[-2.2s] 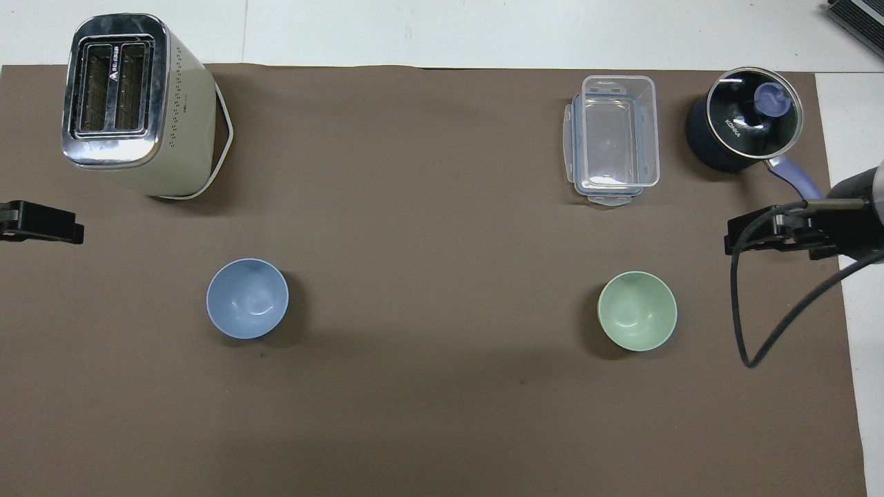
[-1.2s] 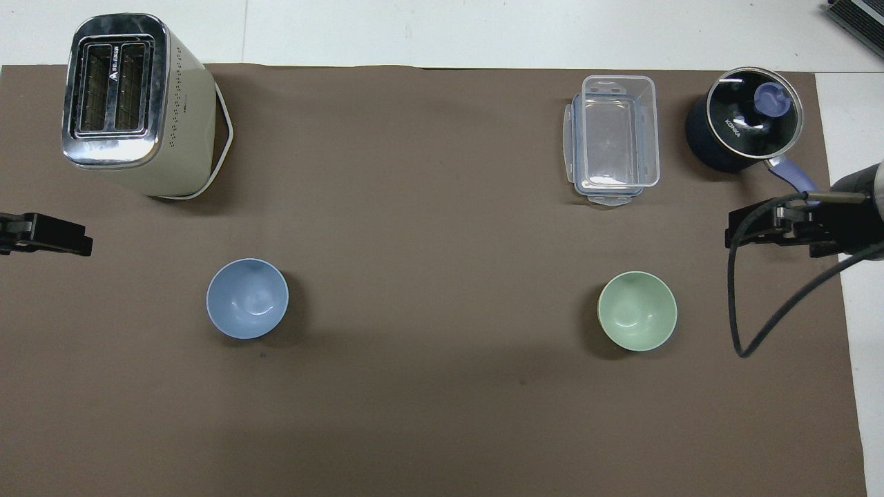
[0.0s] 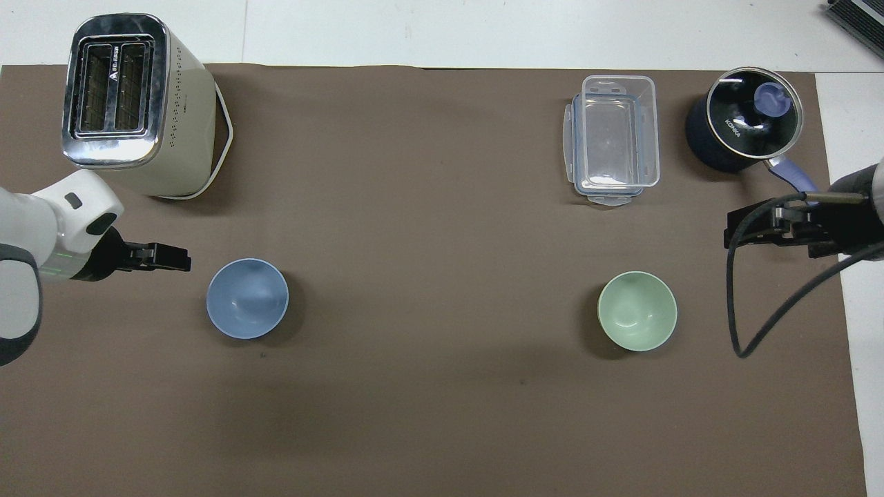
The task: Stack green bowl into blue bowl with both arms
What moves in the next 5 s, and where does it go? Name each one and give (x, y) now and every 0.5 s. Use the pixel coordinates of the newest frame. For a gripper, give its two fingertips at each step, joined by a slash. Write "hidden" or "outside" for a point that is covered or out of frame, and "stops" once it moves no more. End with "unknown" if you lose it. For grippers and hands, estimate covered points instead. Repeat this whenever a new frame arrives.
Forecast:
blue bowl: (247, 298) (247, 298) (247, 298) (267, 300) (268, 288) (331, 294) (384, 321) (417, 339) stops
robot's left gripper: (197, 264)/(144, 264) (235, 287)/(186, 285) (256, 296)/(215, 294) (240, 290)/(237, 290) (238, 275)/(234, 275) (317, 291)/(314, 291) (381, 318)/(378, 318) (388, 329)/(381, 328) (380, 314)/(337, 312) (296, 261)/(244, 261) (172, 228)/(112, 225)

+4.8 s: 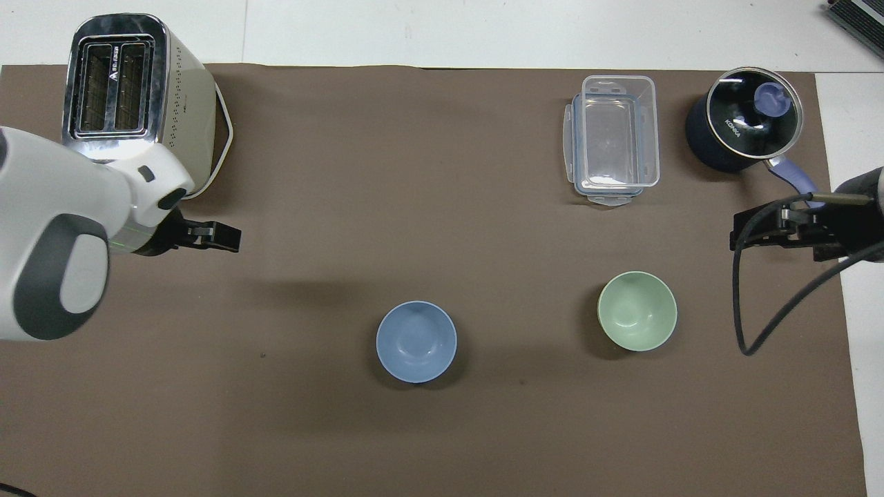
green bowl: (637, 311) (637, 311) (637, 311) (637, 311) (637, 311) (637, 311) (633, 311) (614, 311) (575, 318) (496, 334) (425, 343)
robot's left gripper: (210, 238)/(154, 235) (132, 225)/(64, 219) (106, 222)/(34, 219) stops
robot's right gripper: (816, 252)/(740, 242) (796, 242)/(726, 236) (730, 256)/(678, 257) (699, 275)/(655, 279) (688, 282)/(647, 288) (682, 286)/(647, 292) (659, 299)/(645, 302) (641, 304)/(639, 305) (576, 315)/(574, 315) (508, 333)/(505, 334) (466, 338)/(463, 338)

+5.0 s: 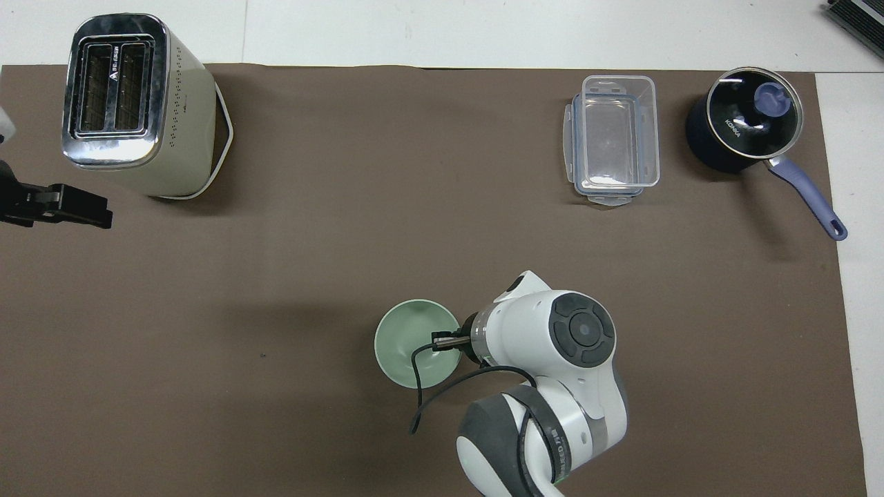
robot's right gripper: (464, 338)/(462, 338) (454, 342)/(452, 342) (456, 340)/(453, 340) (463, 339)/(447, 340) (463, 329)/(441, 330) (547, 293)/(495, 293) (662, 253)/(602, 248) (760, 238)/(682, 232) (823, 242)/(740, 240) (810, 251)/(731, 248) (818, 246)/(738, 242)

